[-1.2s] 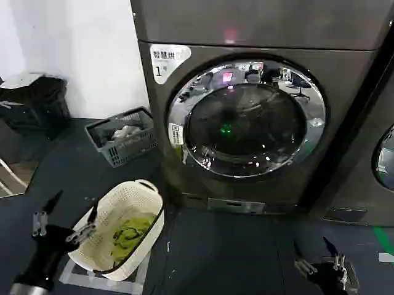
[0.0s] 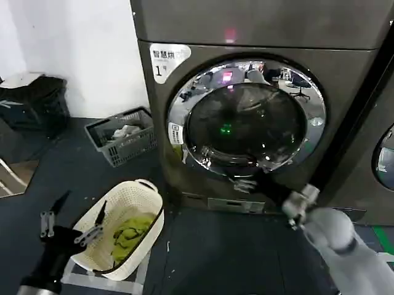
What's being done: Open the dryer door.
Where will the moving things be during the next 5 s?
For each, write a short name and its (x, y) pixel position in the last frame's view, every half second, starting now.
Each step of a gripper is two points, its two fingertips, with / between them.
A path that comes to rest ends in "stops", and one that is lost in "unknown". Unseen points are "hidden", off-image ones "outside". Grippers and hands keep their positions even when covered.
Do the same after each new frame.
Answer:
round chrome-rimmed dryer door: (247, 119) (247, 119) (247, 119) (246, 120) (245, 122) (244, 130) (247, 142) (256, 157) (265, 168) (283, 176) (307, 185)
left gripper: (70, 190)/(106, 200) (69, 192)/(106, 203) (69, 194)/(106, 205) (71, 191)/(106, 201) (73, 189)/(107, 198) (98, 181)/(126, 192) (107, 170)/(130, 180) (125, 164)/(147, 174) (162, 166)/(180, 179) (203, 177)/(216, 196) (242, 191)/(253, 218)
right gripper: (224, 172)/(247, 154) (197, 161)/(218, 145) (174, 152)/(193, 138) (170, 156)/(188, 138) (166, 160)/(183, 138) (168, 183)/(181, 153) (188, 215)/(194, 179) (213, 247)/(215, 207) (245, 254)/(244, 215) outside outside

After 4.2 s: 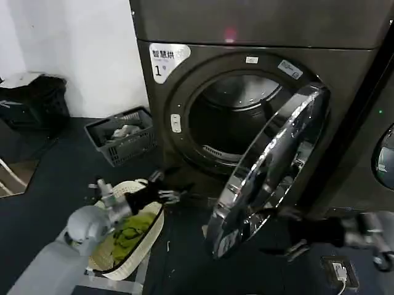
round chrome-rimmed dryer door: (268, 171) (292, 180) (316, 189) (340, 194) (363, 194) (376, 187) (379, 178) stops
left gripper: (180, 168)/(195, 183) (219, 182)/(231, 205) (257, 197)/(267, 226) (297, 205)/(308, 239) (341, 204)/(356, 239) (366, 195)/(383, 227) (356, 174)/(376, 202) (329, 156)/(352, 181) (300, 144)/(325, 166) (239, 146)/(263, 170) (176, 172)/(189, 198)

